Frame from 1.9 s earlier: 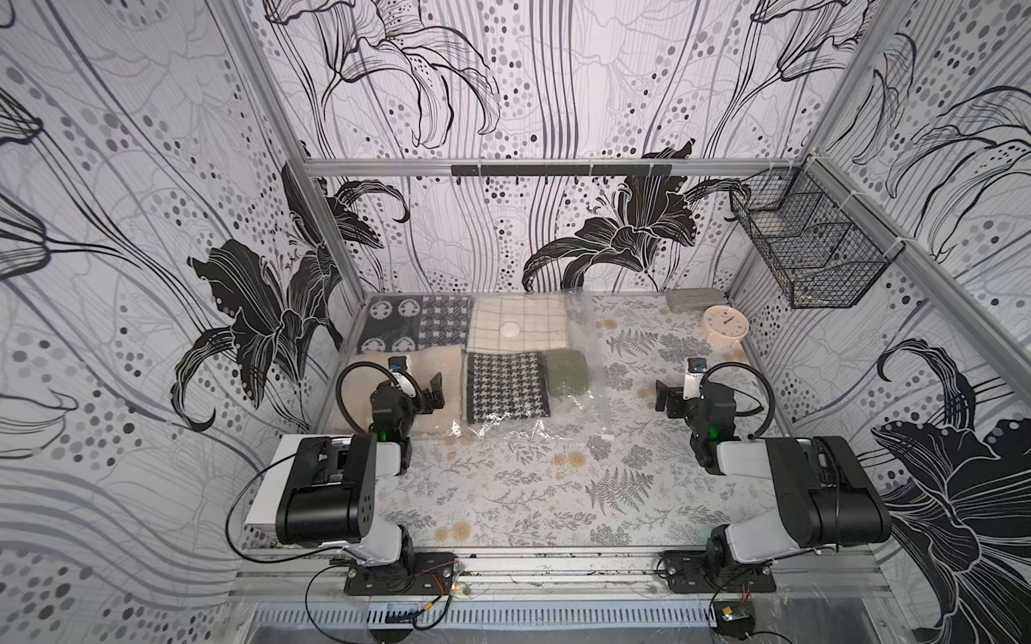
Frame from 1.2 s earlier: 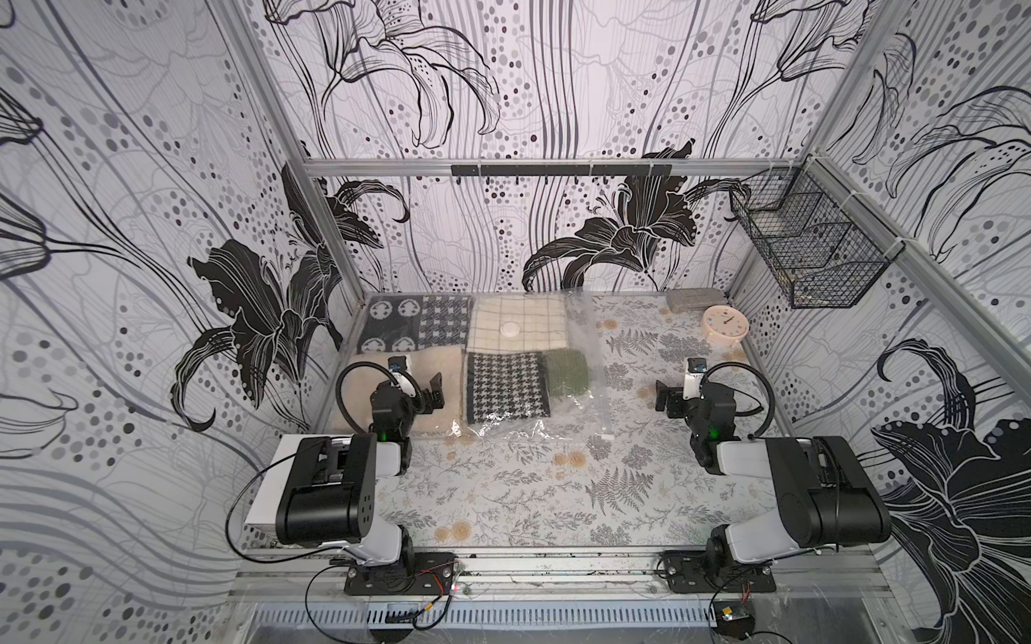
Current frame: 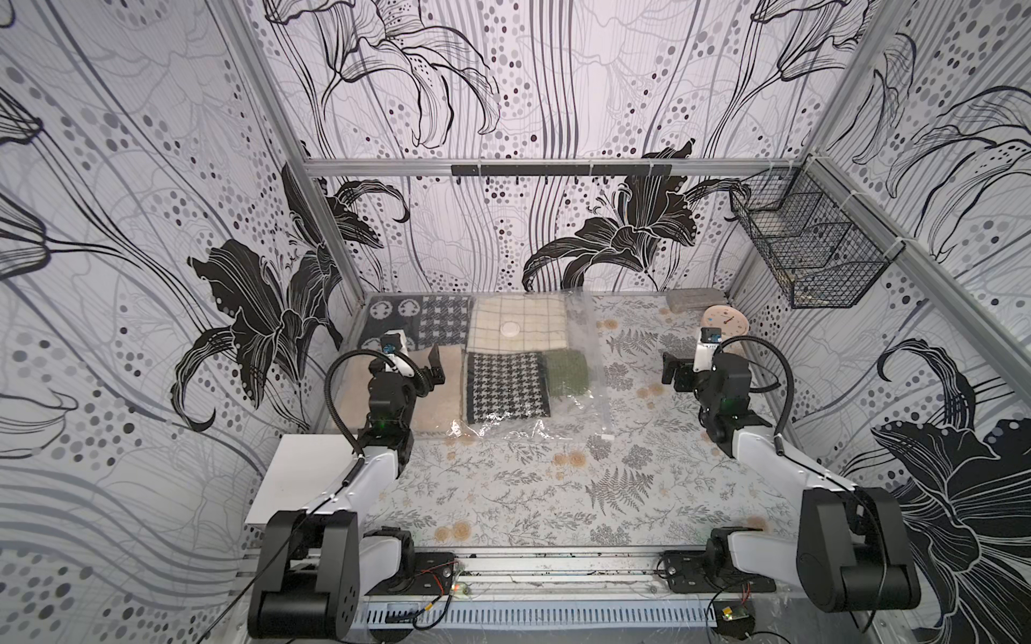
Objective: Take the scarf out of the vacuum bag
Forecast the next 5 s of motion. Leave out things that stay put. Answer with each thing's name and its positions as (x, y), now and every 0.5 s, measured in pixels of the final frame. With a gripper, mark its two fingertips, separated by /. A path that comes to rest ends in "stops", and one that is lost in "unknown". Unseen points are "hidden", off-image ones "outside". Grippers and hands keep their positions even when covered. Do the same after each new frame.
left gripper: (435, 346)/(408, 348) (453, 316)/(427, 314) (461, 332)/(437, 325) (471, 321)/(445, 319) (521, 306)/(495, 303) (544, 294)/(518, 293) (565, 315)/(541, 315) (572, 338)/(549, 336) (565, 353)/(543, 348) (569, 354)/(548, 349) (589, 357)/(569, 349)
right gripper: (664, 353)/(691, 354) (654, 338)/(677, 333) (672, 340)/(691, 330) (661, 336)/(683, 330) (643, 314)/(666, 311) (624, 299)/(645, 298) (604, 322)/(620, 313) (590, 335)/(602, 322) (582, 338)/(593, 325) (579, 342)/(586, 334) (588, 337)/(592, 333)

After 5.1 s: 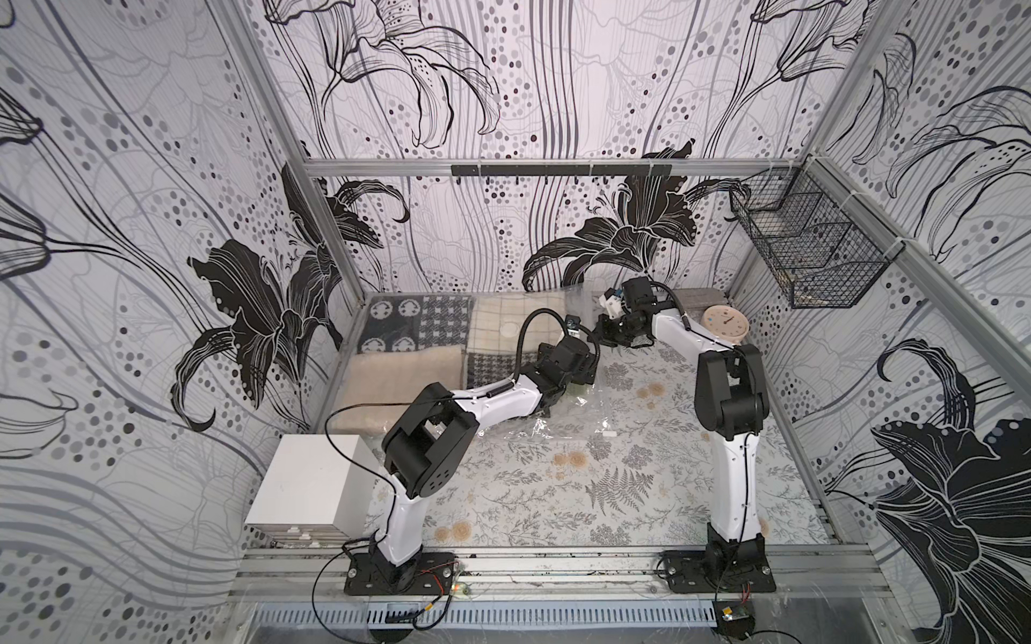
left gripper: (596, 357)/(577, 349) (610, 362)/(592, 351) (595, 345)/(576, 337) (622, 349)/(604, 338) (623, 341)/(609, 331) (620, 333)/(609, 327) (619, 332)/(615, 329) (609, 336)/(606, 334) (590, 345)/(586, 343) (580, 347)/(577, 346) (574, 349)/(570, 348)
right gripper: (591, 335)/(594, 332) (597, 333)/(601, 330) (596, 333)/(599, 330) (601, 325)/(604, 322) (603, 325)/(606, 322) (603, 325)/(606, 322) (599, 324)/(603, 320) (598, 333)/(607, 332) (603, 353)/(619, 361) (589, 362)/(606, 374) (579, 370)/(594, 383)

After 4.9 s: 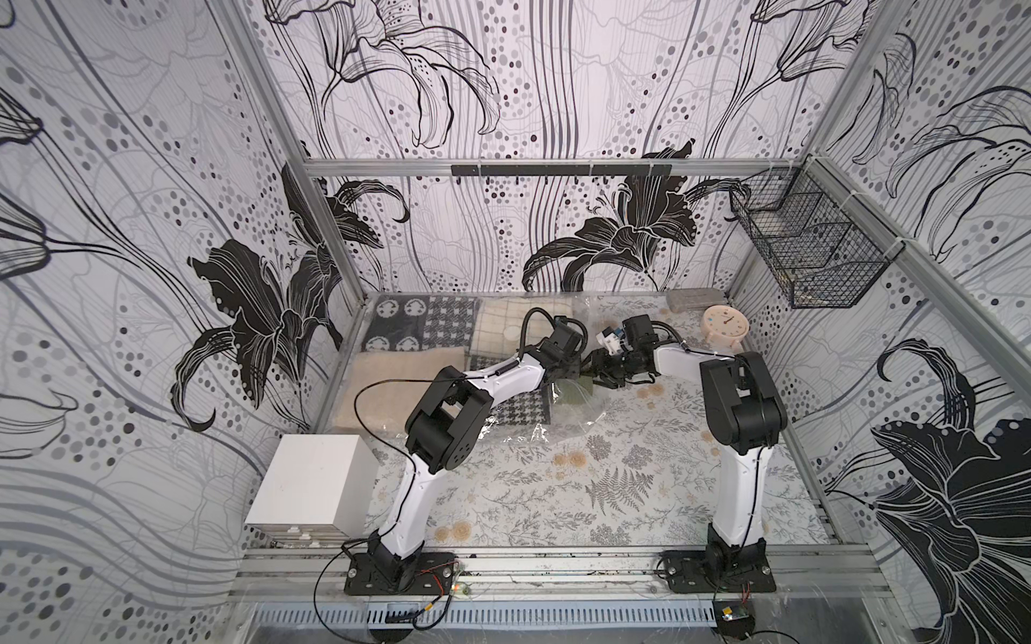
green folded scarf: (570, 380) (569, 380) (570, 380) (596, 370) (621, 349) (630, 332) (633, 319) stops
right gripper: (580, 369)/(596, 383) (577, 373)/(589, 383) (576, 377)/(582, 382) (604, 366)/(608, 370) (630, 345)/(633, 348) (639, 327)/(642, 331) (640, 315)/(643, 318) (642, 308)/(645, 311) (644, 308)/(648, 311) (620, 304)/(631, 314) (614, 314)/(626, 323)

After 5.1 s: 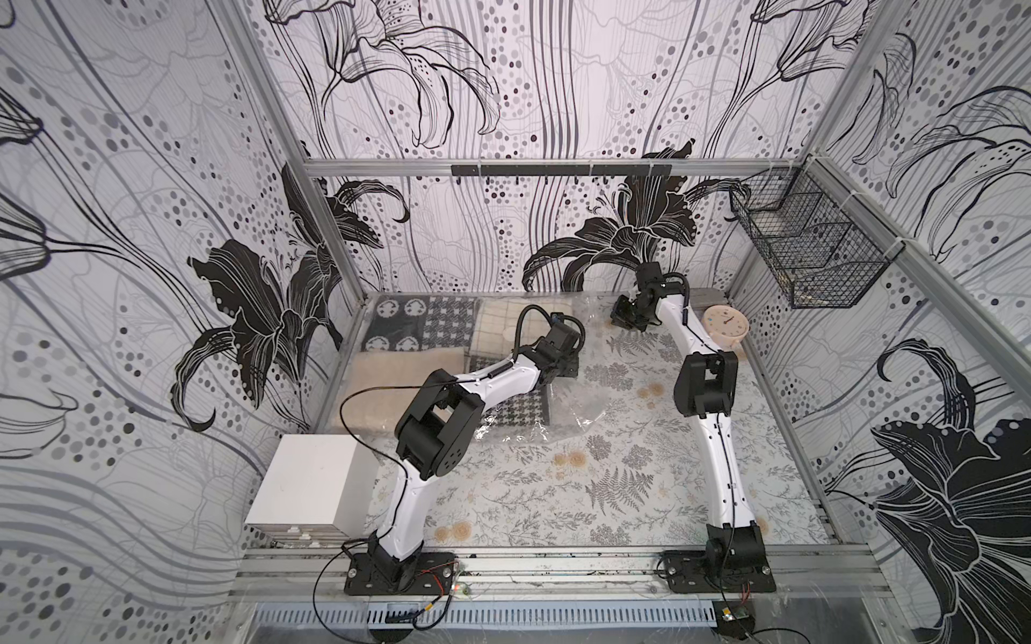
right gripper: (612, 316)/(625, 325) (619, 314)/(630, 324) (619, 314)/(630, 324) (596, 349)/(604, 359) (603, 362)/(612, 372) (601, 361)/(614, 372) (604, 354)/(617, 367) (607, 350)/(620, 363) (602, 352)/(616, 364) (591, 359)/(607, 370) (592, 359)/(608, 370)

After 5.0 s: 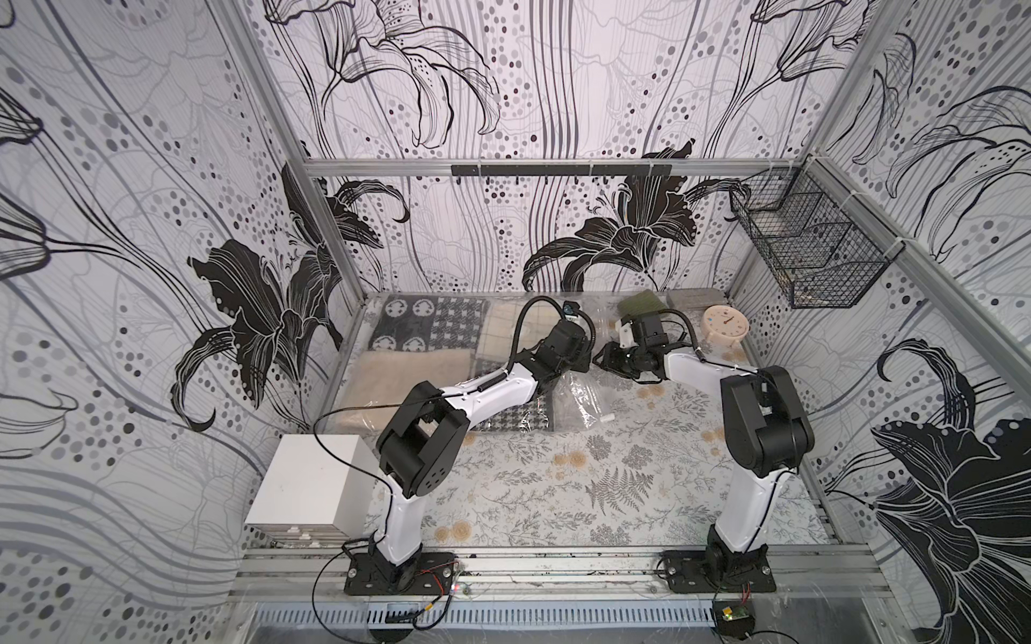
cream plaid scarf: (530, 330) (530, 330) (530, 330) (530, 330) (530, 330) (530, 330) (535, 332) (542, 334) (549, 336) (555, 339) (559, 342)
right gripper: (591, 359)/(607, 370) (598, 354)/(613, 366) (587, 353)/(603, 369) (580, 348)/(592, 366) (572, 346)/(582, 362) (569, 346)/(576, 359) (575, 348)/(578, 353) (579, 349)/(582, 354) (583, 350)/(587, 355) (586, 354)/(591, 359) (586, 363)/(593, 369)

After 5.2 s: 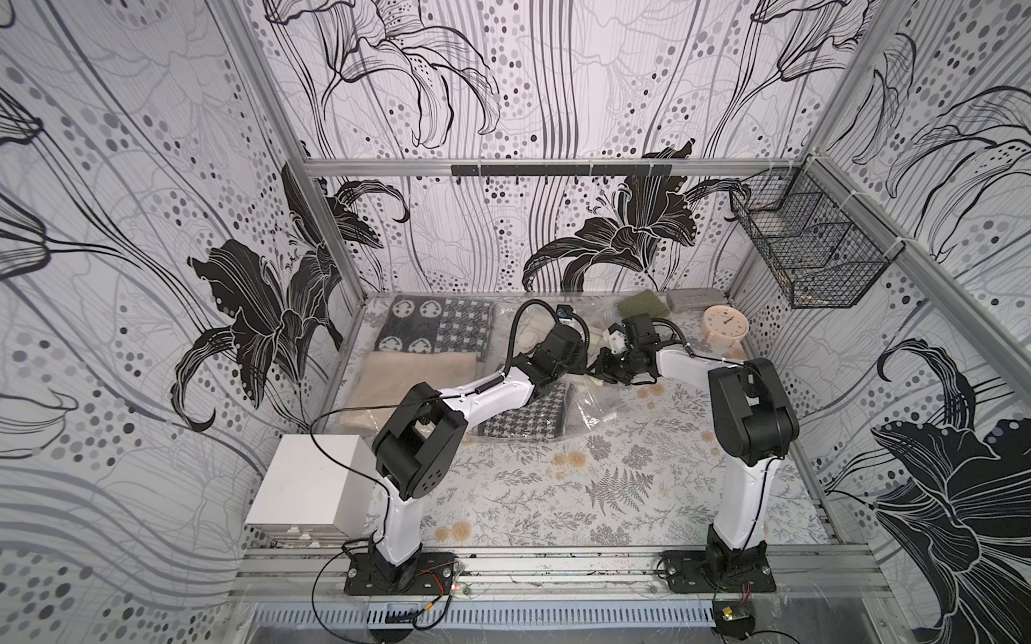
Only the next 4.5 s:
cream plaid scarf: (561, 343) (562, 345) (562, 345) (562, 345) (565, 345) (572, 348) (578, 349) (586, 349) (596, 351) (611, 354)
right gripper: (586, 367)/(594, 374) (588, 357)/(607, 379) (589, 356)/(605, 380) (589, 355)/(601, 369) (591, 353)/(597, 359) (599, 351)/(604, 356) (607, 351)/(611, 356) (614, 348)/(617, 353) (624, 348)/(628, 353) (640, 349)/(643, 354)

